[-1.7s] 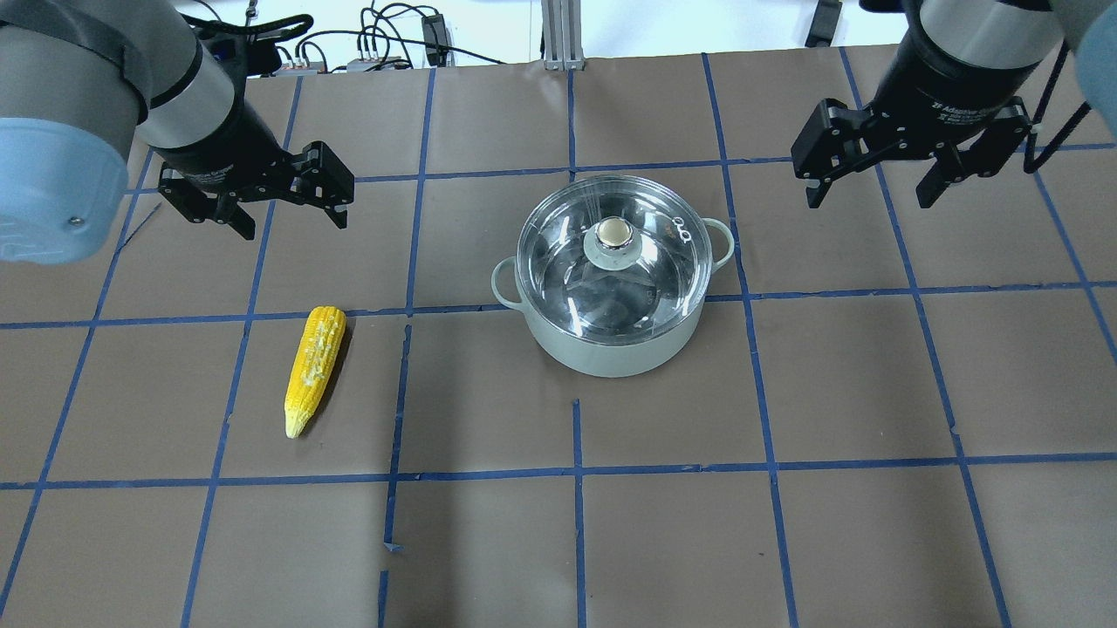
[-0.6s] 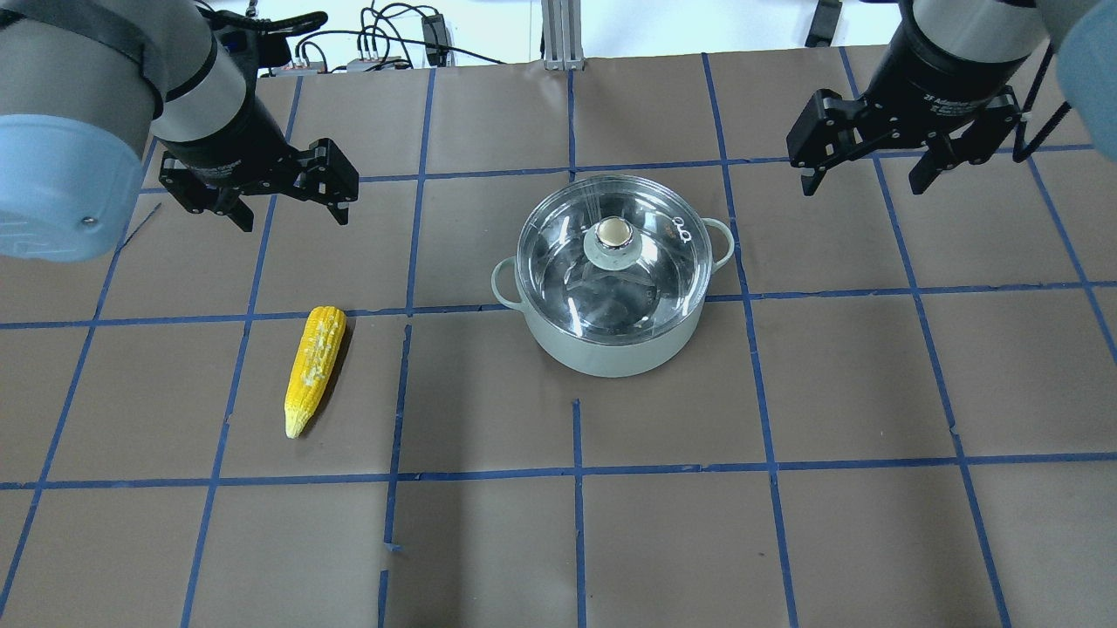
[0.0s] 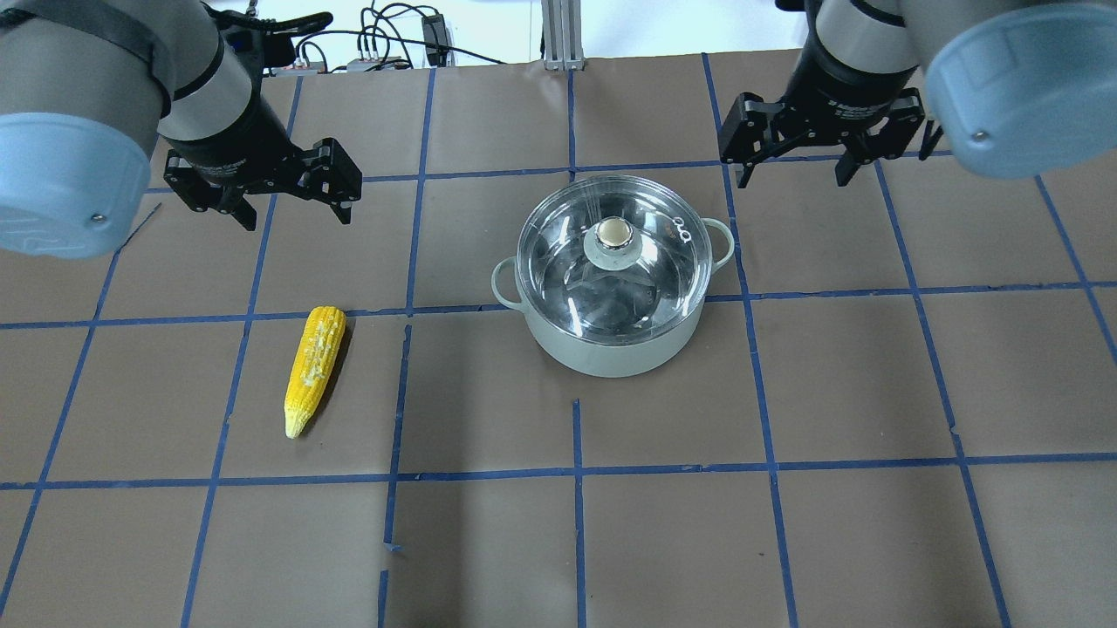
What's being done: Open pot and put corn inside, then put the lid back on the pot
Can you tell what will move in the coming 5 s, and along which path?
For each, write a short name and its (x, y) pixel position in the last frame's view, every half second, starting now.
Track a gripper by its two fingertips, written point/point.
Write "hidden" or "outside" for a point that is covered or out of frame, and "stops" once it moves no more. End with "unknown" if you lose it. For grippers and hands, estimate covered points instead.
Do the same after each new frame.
robot's left gripper: (256, 222)/(343, 216) (256, 219)/(343, 213) (257, 219)/(344, 213) (256, 219)/(343, 213) (255, 216)/(341, 210) (257, 215)/(342, 209) (258, 215)/(343, 208) (263, 215)/(348, 209) (284, 231)/(363, 225) (275, 258)/(346, 256) (292, 286)/(357, 285)
robot's right gripper: (744, 182)/(837, 181) (657, 179)/(741, 177) (593, 207)/(670, 203) (584, 230)/(659, 225) (585, 239)/(652, 234) (592, 253)/(645, 249) (595, 253)/(639, 250) (591, 250)/(639, 246) stops

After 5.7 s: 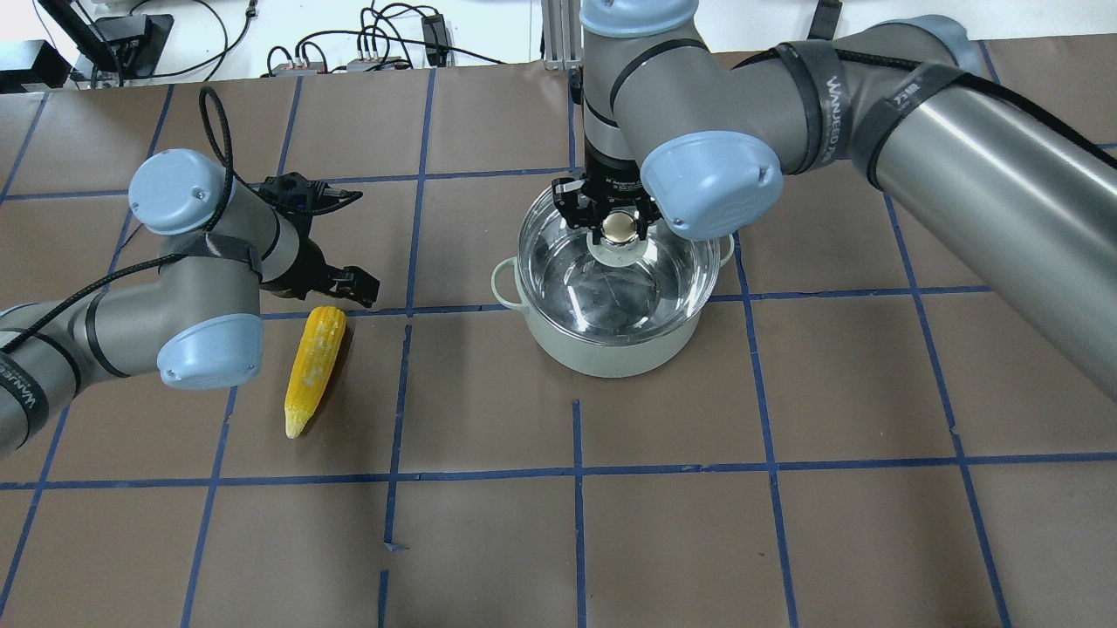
glass pot lid with knob: (618, 258) (700, 198) (782, 138) (812, 135) (815, 140) (828, 148) (838, 189) (854, 213) stops
yellow corn cob: (312, 370) (312, 370) (312, 370) (312, 370) (312, 370) (312, 370) (312, 370) (313, 370) (318, 368) (308, 352) (314, 335)
robot's left gripper: (306, 292)/(367, 299) (295, 292)/(355, 301) (288, 296)/(347, 308) (289, 303)/(347, 315) (291, 308)/(348, 322) (286, 329)/(344, 341) (277, 346)/(334, 354) (281, 350)/(338, 357) (304, 349)/(330, 352) (299, 335)/(311, 335) (303, 314)/(318, 312)
robot's right gripper: (599, 238)/(640, 235) (634, 193)/(679, 187) (760, 112)/(809, 109) (796, 106)/(847, 105) (798, 109)/(849, 108) (811, 116)/(862, 114) (820, 165)/(871, 164) (837, 185)/(890, 184) stops

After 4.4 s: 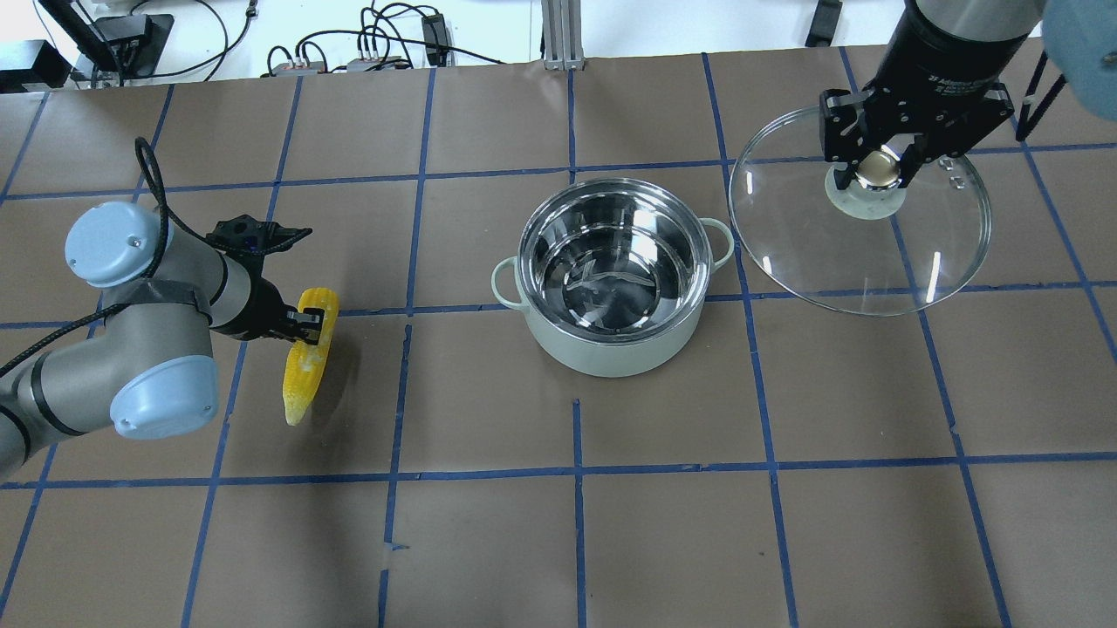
yellow corn cob: (309, 354) (310, 339) (339, 316) (412, 286) (485, 256) (531, 246) (567, 242) (602, 239) (610, 245) (611, 253) (601, 269)
robot's left gripper: (303, 337)/(315, 337) (300, 318)/(314, 317) (327, 294)/(343, 291) (370, 249)/(386, 246) (471, 212)/(486, 209) (530, 218)/(545, 216) (568, 206)/(583, 204) (590, 204)/(605, 202) (599, 217)/(610, 215) (583, 224)/(622, 216) (561, 221)/(631, 206)

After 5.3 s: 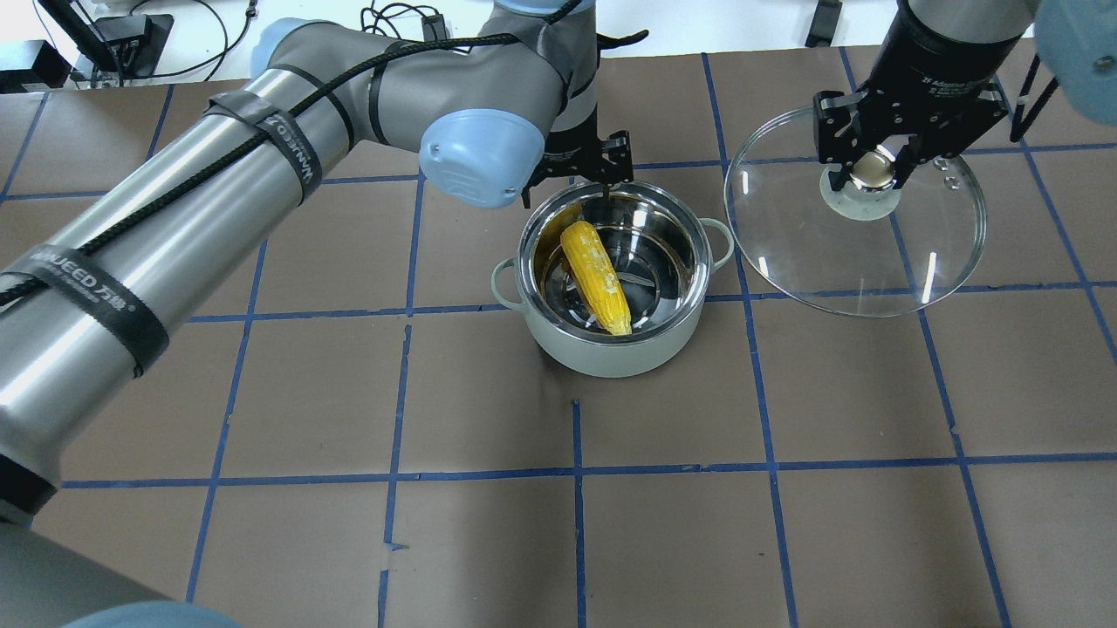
glass pot lid with knob: (855, 211) (794, 214) (733, 217) (674, 229) (632, 249) (619, 255) stops
robot's left gripper: (531, 203)/(602, 196) (422, 200)/(495, 202) (307, 213)/(388, 214) (247, 206)/(333, 210) (223, 220)/(311, 224) (228, 224)/(315, 227) stops
robot's right gripper: (838, 185)/(891, 183) (806, 185)/(859, 183) (709, 192)/(759, 191) (656, 205)/(702, 205) (608, 228)/(650, 227) (595, 236)/(635, 235) stops

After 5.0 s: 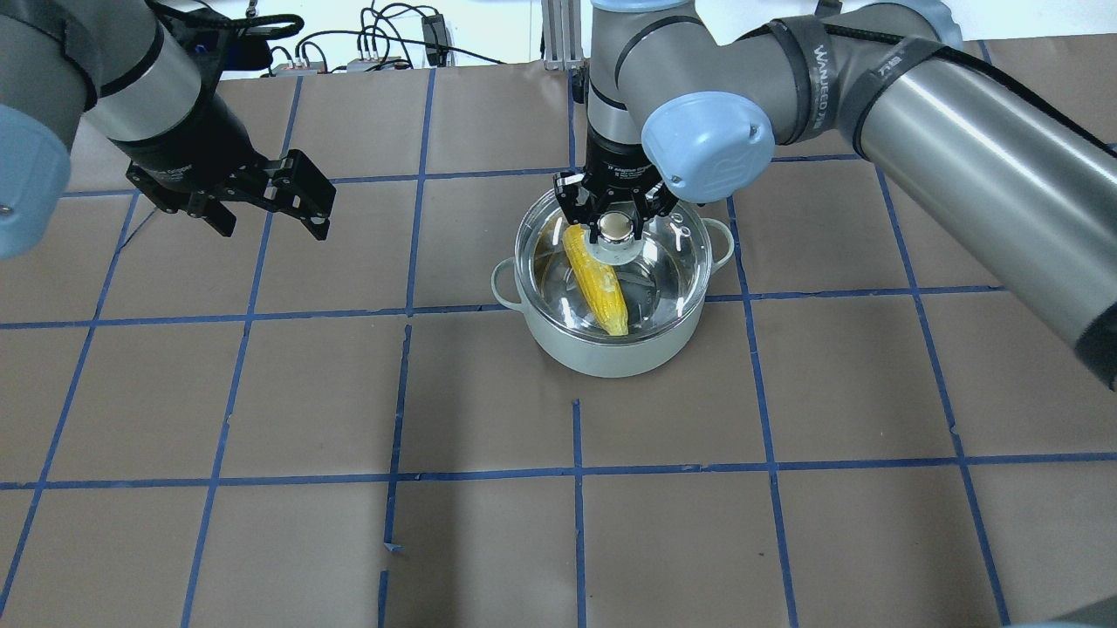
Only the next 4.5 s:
robot's right gripper: (596, 238)/(635, 235) (597, 237)/(636, 234) (602, 236)/(641, 232) (596, 235)/(643, 230) (587, 221)/(659, 213) (647, 147)/(725, 145) (754, 137)/(843, 138) (796, 197)/(893, 200) (796, 199)/(895, 201) (783, 204)/(880, 205)

